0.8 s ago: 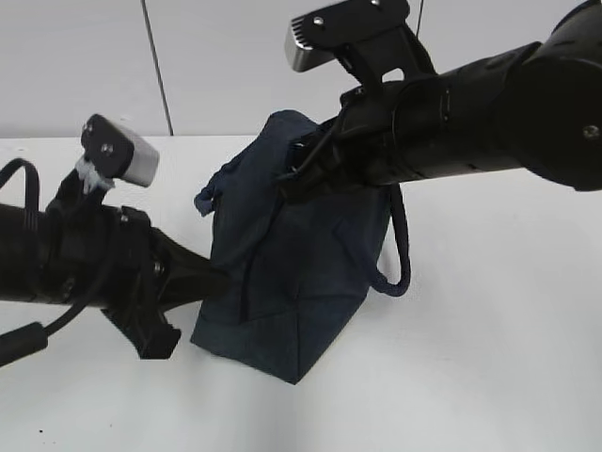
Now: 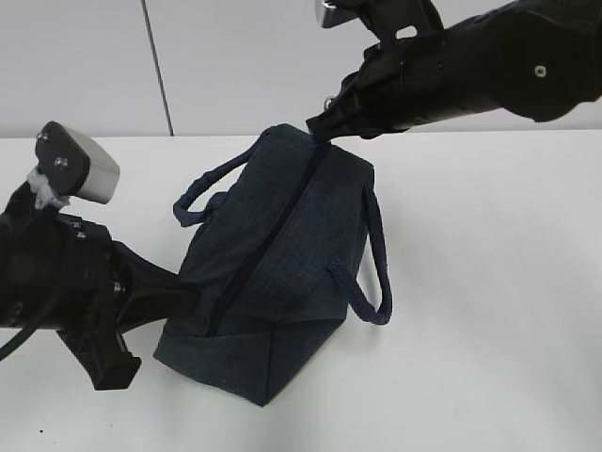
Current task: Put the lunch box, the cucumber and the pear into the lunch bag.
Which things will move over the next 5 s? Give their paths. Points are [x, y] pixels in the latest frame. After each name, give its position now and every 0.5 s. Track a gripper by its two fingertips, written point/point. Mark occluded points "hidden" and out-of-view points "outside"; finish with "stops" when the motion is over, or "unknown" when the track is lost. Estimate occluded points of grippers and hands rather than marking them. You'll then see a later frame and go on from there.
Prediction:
dark blue lunch bag: [275, 263] [261, 254] [264, 251] [257, 250] [254, 250] [254, 250] [254, 250] [248, 231] [244, 231] [237, 228] [236, 228]
robot's left gripper: [197, 299]/[198, 300] [150, 263]/[150, 263] [113, 194]/[139, 216] [248, 90]/[272, 104] [284, 125]/[306, 137] [281, 146]/[293, 153] [286, 145]/[288, 146] [278, 121]/[280, 122] [257, 133]/[281, 152] [99, 116]/[126, 131] outside
robot's right gripper: [341, 112]/[341, 112] [388, 133]/[388, 133] [382, 135]/[383, 135] [361, 142]/[361, 142] [358, 143]/[358, 143] [355, 142]/[356, 142] [368, 153]/[369, 153] [367, 185]/[367, 185] [334, 136]/[374, 133] [395, 168]/[441, 162] [543, 276]/[600, 257]

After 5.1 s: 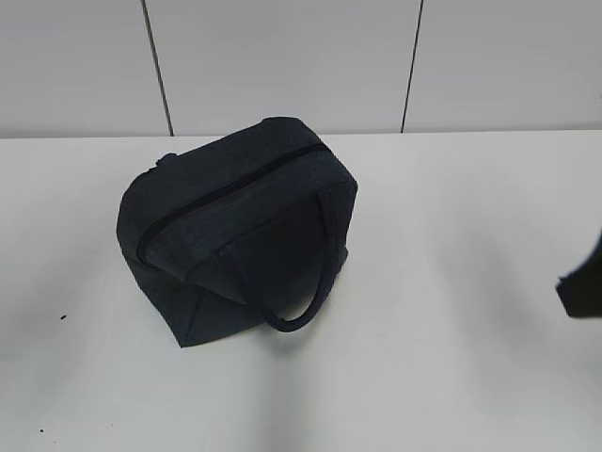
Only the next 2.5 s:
robot's right gripper: [574, 308]/outside outside stops

